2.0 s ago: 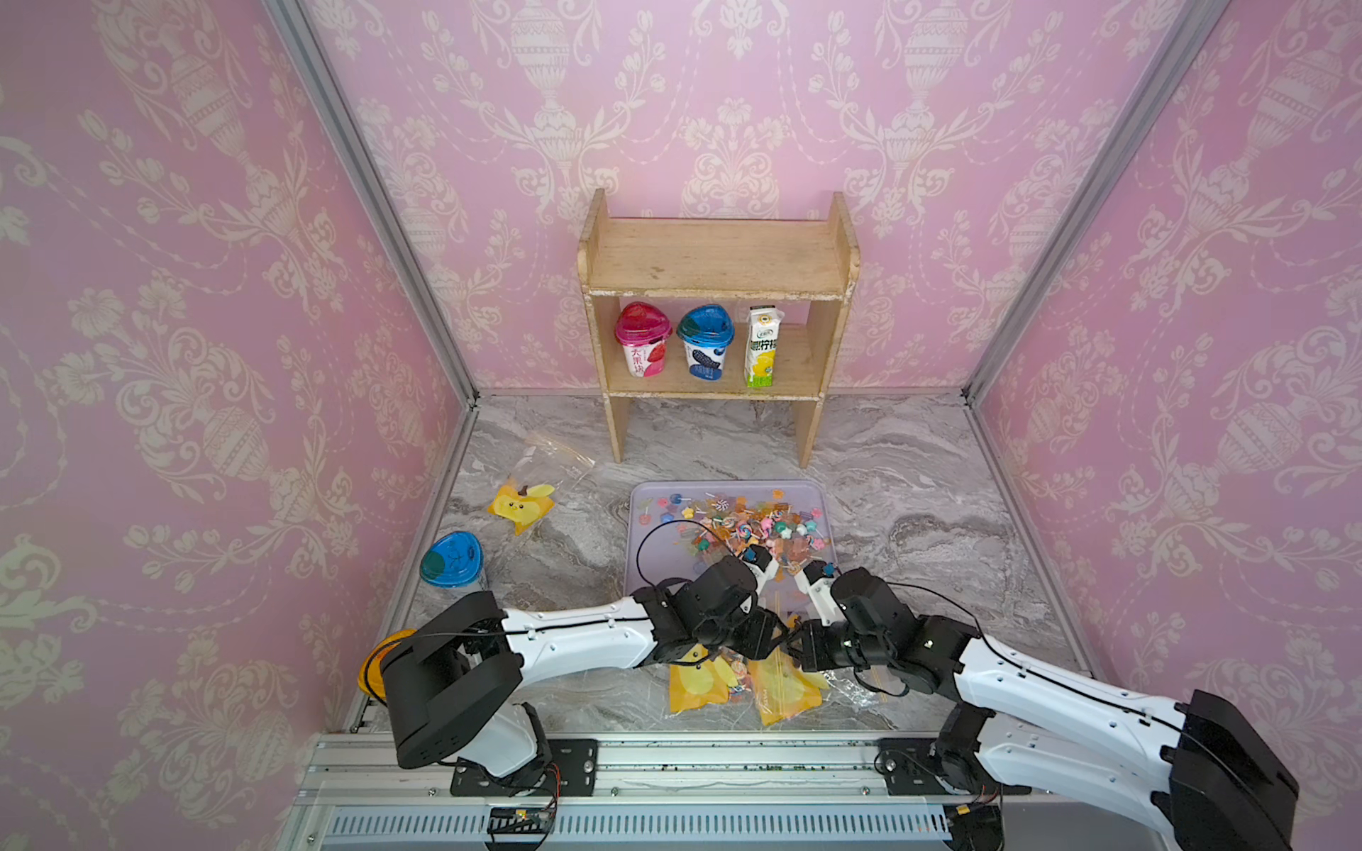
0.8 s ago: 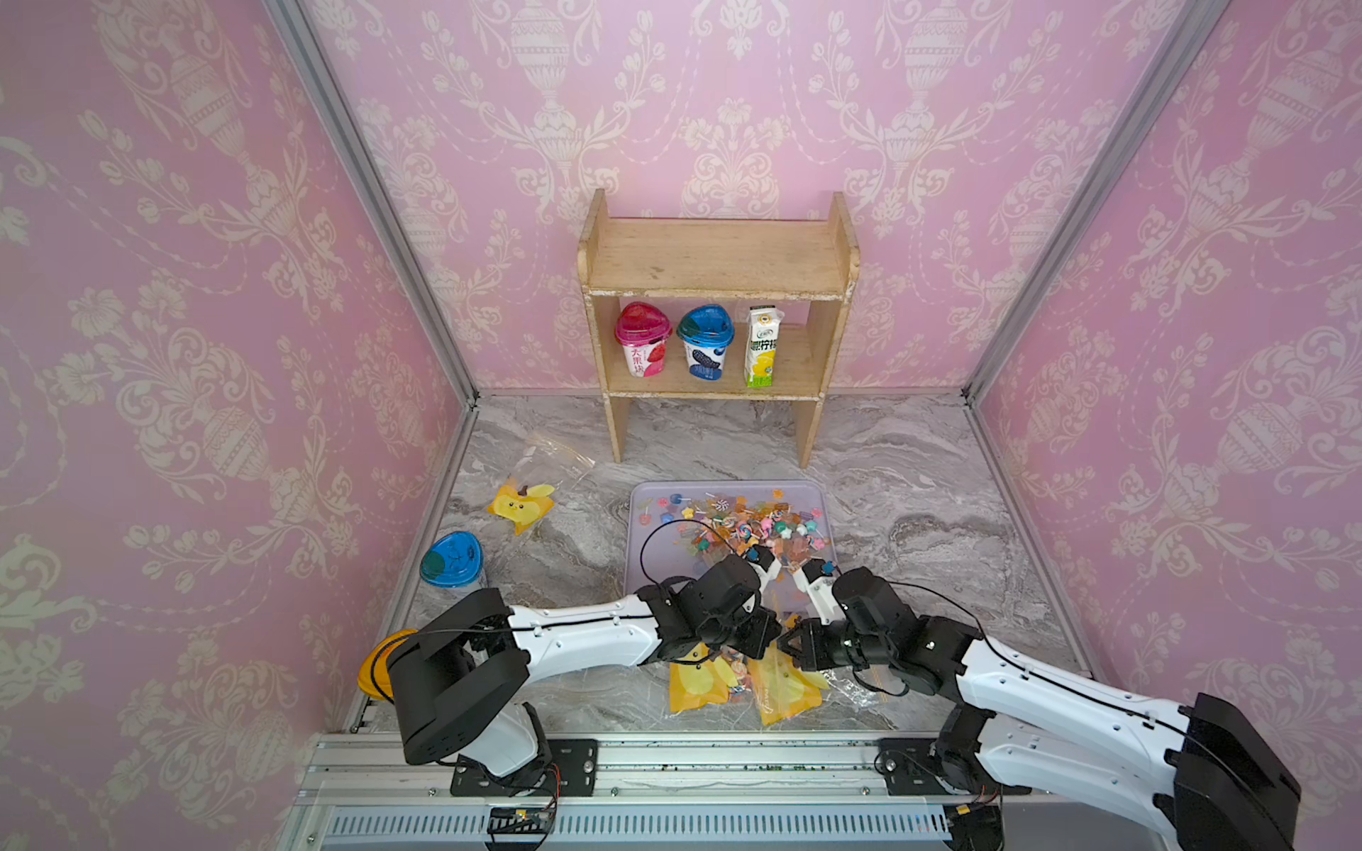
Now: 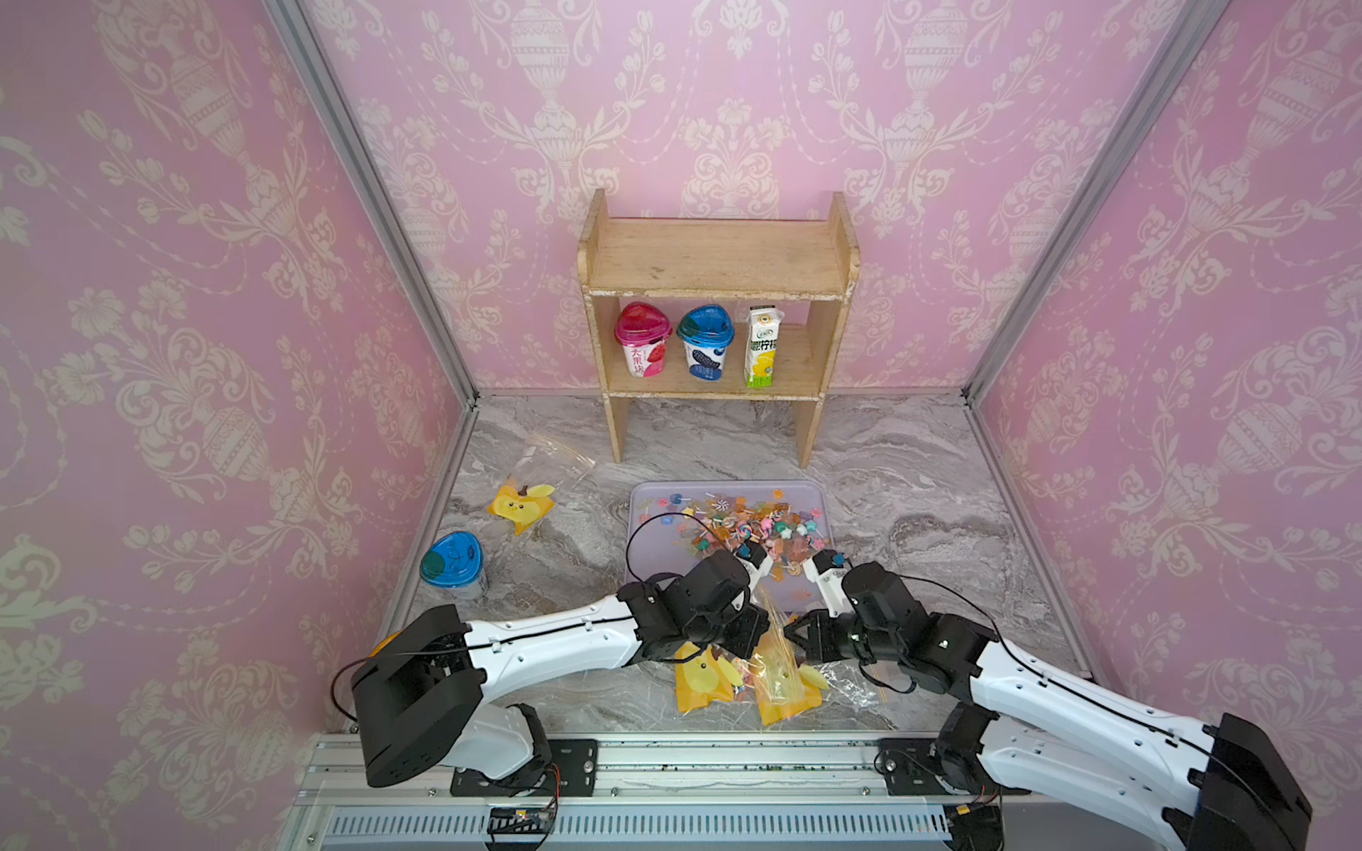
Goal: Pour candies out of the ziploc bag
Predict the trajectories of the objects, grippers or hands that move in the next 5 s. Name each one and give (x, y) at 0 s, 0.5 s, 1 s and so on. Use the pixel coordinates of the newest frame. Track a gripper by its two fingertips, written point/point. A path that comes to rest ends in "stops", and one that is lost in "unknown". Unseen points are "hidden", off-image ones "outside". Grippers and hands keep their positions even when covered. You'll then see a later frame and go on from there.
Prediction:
robot's left gripper: (766, 626)/(766, 626) (756, 605)/(756, 605) (771, 603)/(787, 611) (777, 608)/(795, 617) (779, 612)/(793, 618) (778, 619)/(782, 621) (774, 621)/(775, 621) (765, 610)/(766, 611) (779, 601)/(799, 613) stops

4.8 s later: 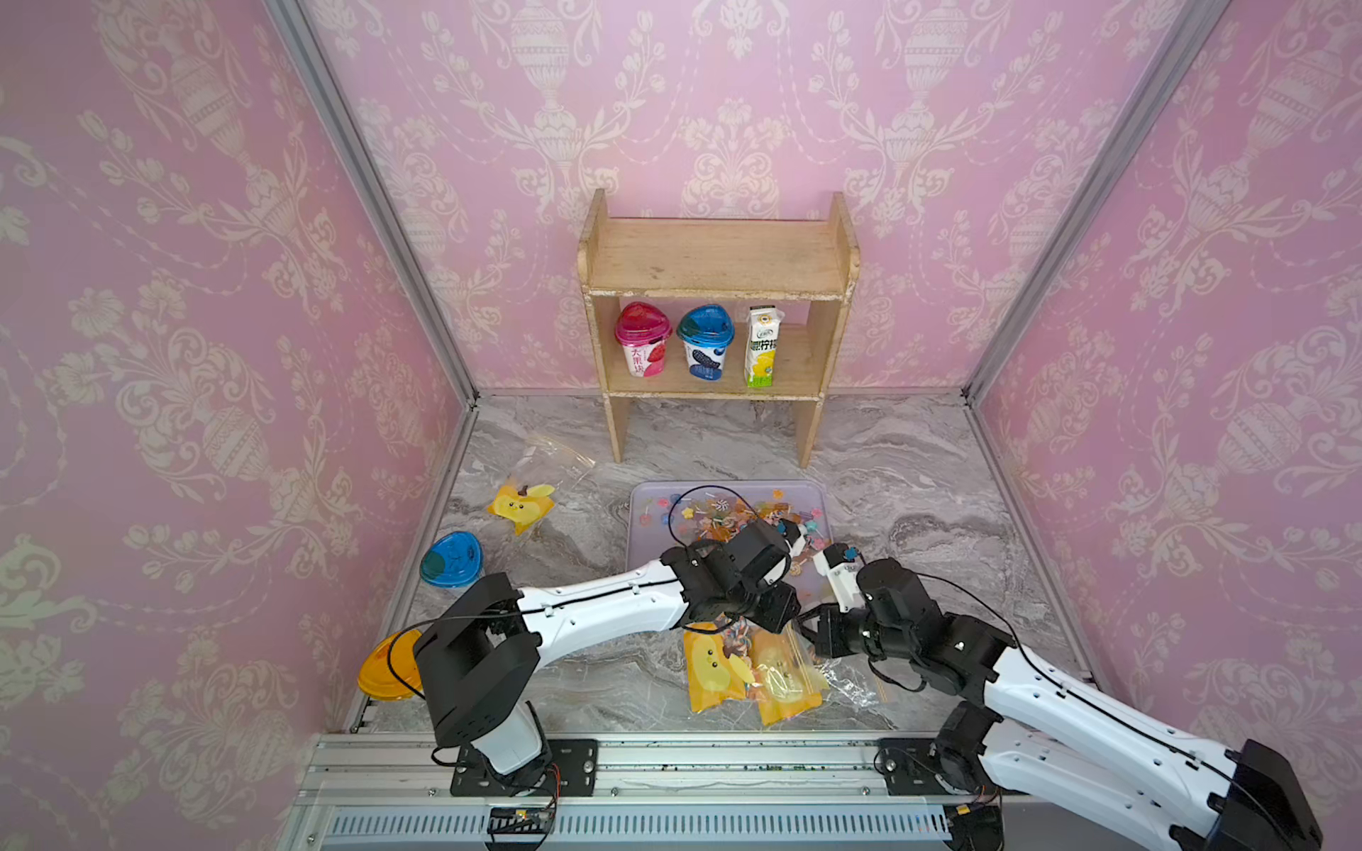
robot's left gripper: (785, 605)/(798, 612) (783, 615)/(783, 615) (780, 614)/(781, 614) (769, 616)/(769, 616) (771, 615)/(772, 615) (765, 600)/(765, 600) (750, 604)/(757, 611) (716, 601)/(728, 608) (701, 625)/(716, 630) (698, 630)/(719, 635) (685, 652)/(710, 655)
robot's right gripper: (793, 623)/(793, 623) (796, 622)/(796, 622) (797, 620)/(798, 620) (798, 617)/(799, 617) (803, 616)/(803, 616) (808, 615)/(808, 615) (805, 609)/(824, 606) (808, 605)/(829, 602) (792, 617)/(806, 614) (783, 626)/(793, 623) (786, 624)/(786, 624)

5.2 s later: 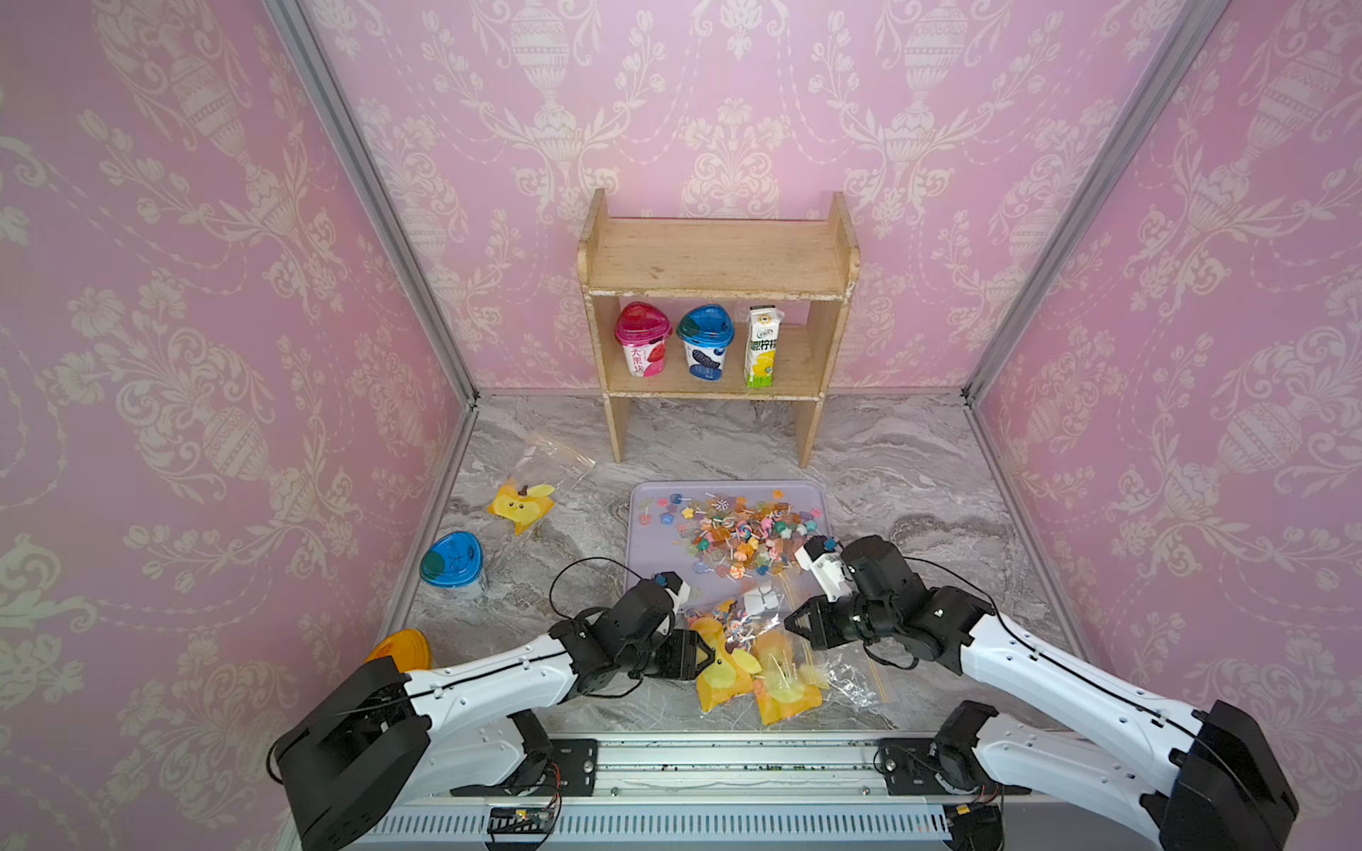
ziploc bag of candies with yellow duck print: (753, 640) (755, 638) (749, 622) (740, 602) (727, 574) (723, 561) (724, 551) (726, 542) stops
robot's left gripper: (689, 658)/(713, 659) (705, 657)/(717, 657) (709, 649)/(712, 649) (699, 606)/(702, 606) (686, 566)/(689, 566) (688, 546)/(691, 546) (692, 531)/(695, 531) (690, 529)/(693, 529) stops
robot's right gripper: (786, 624)/(786, 624) (782, 619)/(783, 619) (780, 613)/(780, 613) (768, 586)/(768, 586) (761, 562)/(762, 562) (763, 558)/(764, 558) (766, 552)/(766, 552) (765, 549)/(765, 549) (761, 545)/(761, 545) stops

